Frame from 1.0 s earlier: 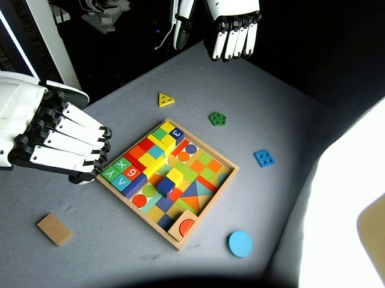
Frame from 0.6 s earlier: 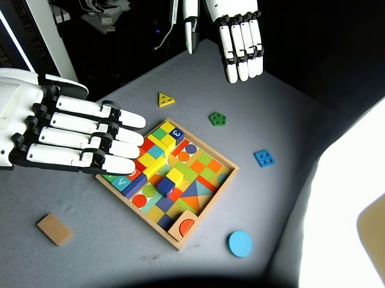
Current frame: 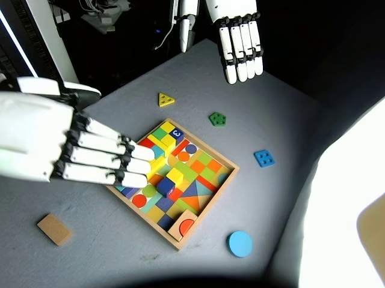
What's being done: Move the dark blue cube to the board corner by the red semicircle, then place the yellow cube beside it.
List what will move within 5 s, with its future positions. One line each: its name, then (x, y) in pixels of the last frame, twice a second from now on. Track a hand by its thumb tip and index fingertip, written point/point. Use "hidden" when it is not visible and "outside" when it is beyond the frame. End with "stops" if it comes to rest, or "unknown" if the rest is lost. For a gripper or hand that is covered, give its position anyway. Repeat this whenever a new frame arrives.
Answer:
dark blue cube: (166, 187) (166, 187) hidden hidden hidden hidden hidden hidden (166, 221) stops
left robot hand: (100, 95)/(154, 155) (121, 111)/(168, 170) (140, 124)/(182, 176) (146, 132)/(179, 177) (152, 139)/(176, 177) (152, 144)/(173, 181) (151, 148)/(170, 186) (152, 160)/(170, 202) (151, 172)/(169, 217) (149, 177)/(168, 222) (153, 164)/(180, 211)
right robot hand: (183, 52)/(232, 83) (191, 53)/(242, 82) (191, 55)/(239, 85) (192, 55)/(240, 84) (193, 55)/(241, 84) (194, 54)/(243, 82) (195, 53)/(246, 81) (196, 50)/(249, 78) stops

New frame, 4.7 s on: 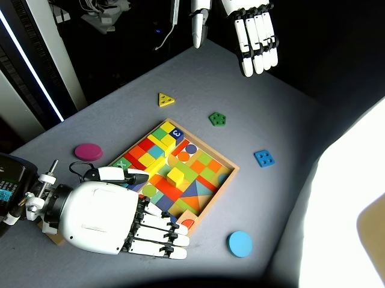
yellow cube: (175, 177) (175, 177) hidden hidden hidden hidden hidden (176, 208) (175, 209) hidden hidden
left robot hand: (149, 177)/(168, 222) (157, 156)/(187, 203) (158, 140)/(191, 182) (158, 129)/(190, 165) (156, 133)/(182, 169) (155, 139)/(179, 174) (154, 152)/(178, 188) (154, 164)/(177, 202) (158, 168)/(183, 209) (161, 161)/(192, 210) (146, 142)/(184, 189)
right robot hand: (197, 48)/(248, 76) (194, 47)/(247, 76) (193, 46)/(246, 75) (193, 45)/(245, 75) (196, 46)/(241, 76) (198, 47)/(240, 77) (199, 47)/(244, 75) (201, 46)/(247, 74) (203, 42)/(251, 69) (201, 43)/(247, 69) (199, 42)/(242, 70)

